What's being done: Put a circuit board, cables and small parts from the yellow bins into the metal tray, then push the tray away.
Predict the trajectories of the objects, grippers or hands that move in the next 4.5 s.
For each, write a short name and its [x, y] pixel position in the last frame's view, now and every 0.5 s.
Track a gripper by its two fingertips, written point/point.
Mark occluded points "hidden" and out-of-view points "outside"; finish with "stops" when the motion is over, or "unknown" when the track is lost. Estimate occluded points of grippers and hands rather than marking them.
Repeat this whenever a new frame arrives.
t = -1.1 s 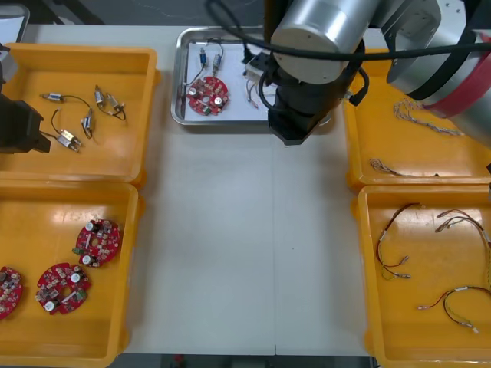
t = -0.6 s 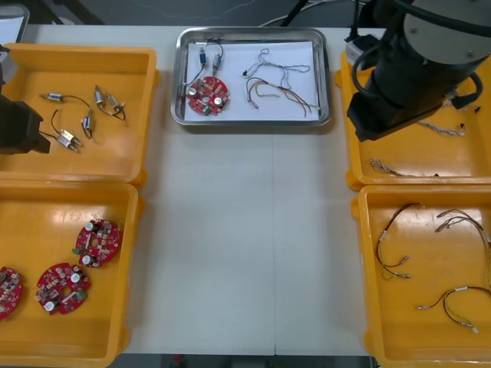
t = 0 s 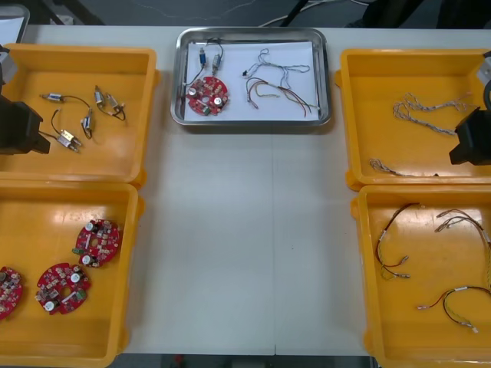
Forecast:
robot's right gripper: [452, 161]/[485, 159] [488, 171]/outside [489, 191]/outside [478, 204]/outside stops

